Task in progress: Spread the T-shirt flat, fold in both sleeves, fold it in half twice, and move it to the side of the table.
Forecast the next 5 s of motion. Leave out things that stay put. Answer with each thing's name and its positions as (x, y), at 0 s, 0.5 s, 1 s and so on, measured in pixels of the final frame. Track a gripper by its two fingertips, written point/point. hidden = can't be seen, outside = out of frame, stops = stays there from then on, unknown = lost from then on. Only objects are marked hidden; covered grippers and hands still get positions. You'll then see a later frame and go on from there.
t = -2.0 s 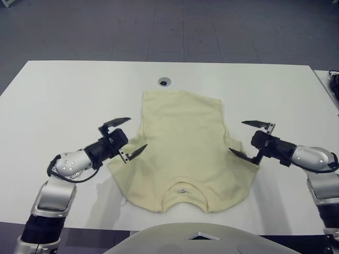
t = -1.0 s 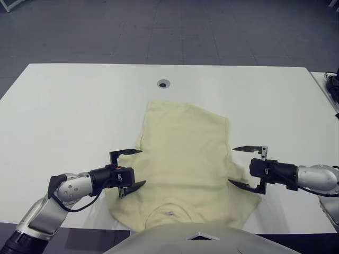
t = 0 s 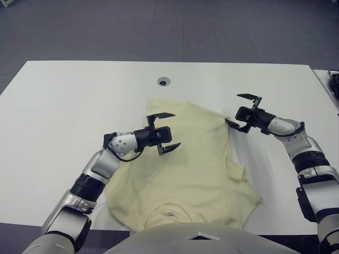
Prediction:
right gripper: (236, 95)/(225, 119) (248, 89)/(231, 112) (243, 96)/(230, 120) (231, 97)/(224, 122) (231, 92)/(222, 117) (231, 87)/(221, 111) (230, 81)/(219, 105) (219, 93)/(208, 117) (214, 98)/(203, 123) (230, 89)/(215, 114) (230, 103)/(221, 128)

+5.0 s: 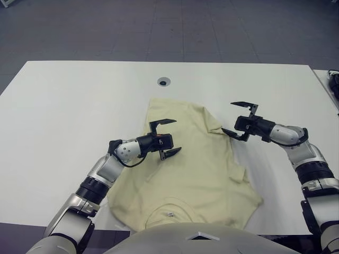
left gripper: (177, 121)/(182, 147) (177, 121)/(182, 147) (177, 121)/(182, 147) (177, 121)/(182, 148) (177, 122)/(182, 148) (177, 122)/(182, 149) (178, 123)/(182, 149) (178, 123)/(182, 149) (174, 119)/(180, 145) (161, 100)/(171, 127) (161, 98)/(169, 122)
right gripper: (230, 103)/(221, 128) (226, 103)/(219, 128) (220, 110)/(218, 128) (220, 111)/(219, 124) (220, 110)/(220, 118) (221, 108)/(222, 112) (226, 101)/(227, 105) (232, 94)/(231, 97) (235, 86)/(231, 97) (226, 99)/(218, 121) (220, 110)/(215, 136)

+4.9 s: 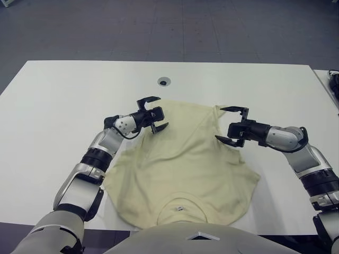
left gripper: (161, 98)/(169, 123) (160, 97)/(168, 121) (152, 82)/(166, 107) (142, 63)/(164, 91) (109, 85)/(144, 106) (102, 146)/(129, 144) (98, 171)/(119, 159) (101, 176)/(116, 163) (111, 172)/(116, 168) (118, 169)/(121, 167) (124, 166)/(127, 164)
right gripper: (219, 109)/(215, 135) (221, 112)/(218, 137) (231, 97)/(220, 124) (244, 77)/(222, 107) (269, 77)/(233, 89) (269, 90)/(236, 95) (272, 90)/(238, 95) (273, 89)/(239, 94) (272, 87)/(238, 93) (269, 87)/(235, 94) (267, 88)/(233, 95)

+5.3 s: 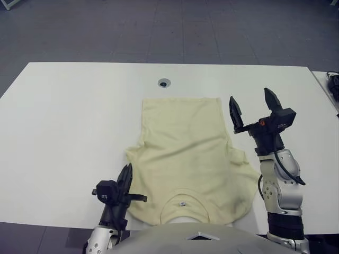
left gripper: (127, 165)/(131, 163) (152, 172)/(155, 172) (162, 176)/(164, 178) (162, 175)/(171, 181) (114, 142)/(140, 148) (70, 121)/(107, 122) (64, 122)/(103, 122) (67, 122)/(105, 123) (69, 122)/(106, 122) (78, 121)/(114, 124) (86, 124)/(122, 128)
right gripper: (265, 88)/(231, 96) (264, 88)/(230, 97) (262, 89)/(229, 98) (261, 90)/(228, 98) (272, 111)/(249, 119) (270, 149)/(257, 162) (260, 168)/(252, 181) (259, 173)/(253, 180) (260, 169)/(254, 172) (236, 167)/(230, 171) (221, 171)/(216, 174)

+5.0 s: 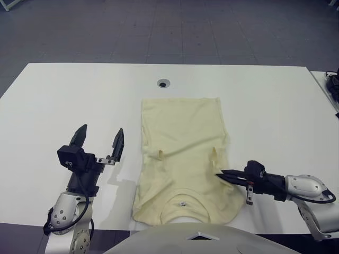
left gripper: (86, 124)/(122, 128) (90, 125)/(125, 129) (89, 125)/(124, 128) (86, 125)/(122, 129) (88, 126)/(123, 130) (90, 126)/(124, 130) (90, 126)/(124, 130) (92, 127)/(126, 131) (95, 127)/(129, 132) stops
right gripper: (221, 171)/(216, 174) (212, 168)/(209, 175) (228, 161)/(224, 176) (240, 170)/(234, 192) (237, 182)/(232, 199) (235, 189)/(233, 195) (237, 192)/(235, 194) (242, 196)/(240, 198) (243, 198)/(241, 200) (243, 197)/(240, 205) (248, 171)/(243, 189)

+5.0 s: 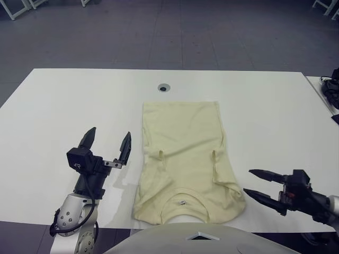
left gripper: (96, 127)/(130, 132) (96, 127)/(130, 131) (96, 126)/(130, 131) (96, 126)/(130, 131) (96, 126)/(130, 131) (99, 127)/(132, 132) (85, 114)/(123, 128) (95, 129)/(121, 151) (130, 173)/(129, 199) (140, 189)/(137, 214) (144, 194)/(140, 213)
right gripper: (248, 171)/(243, 189) (239, 171)/(234, 185) (234, 178)/(231, 184) (232, 182)/(231, 183) (228, 186)/(227, 187) (222, 189)/(222, 191) (248, 145)/(237, 156) (261, 132)/(249, 151) (250, 163)/(249, 187) (239, 179)/(243, 200) (234, 187)/(241, 204)

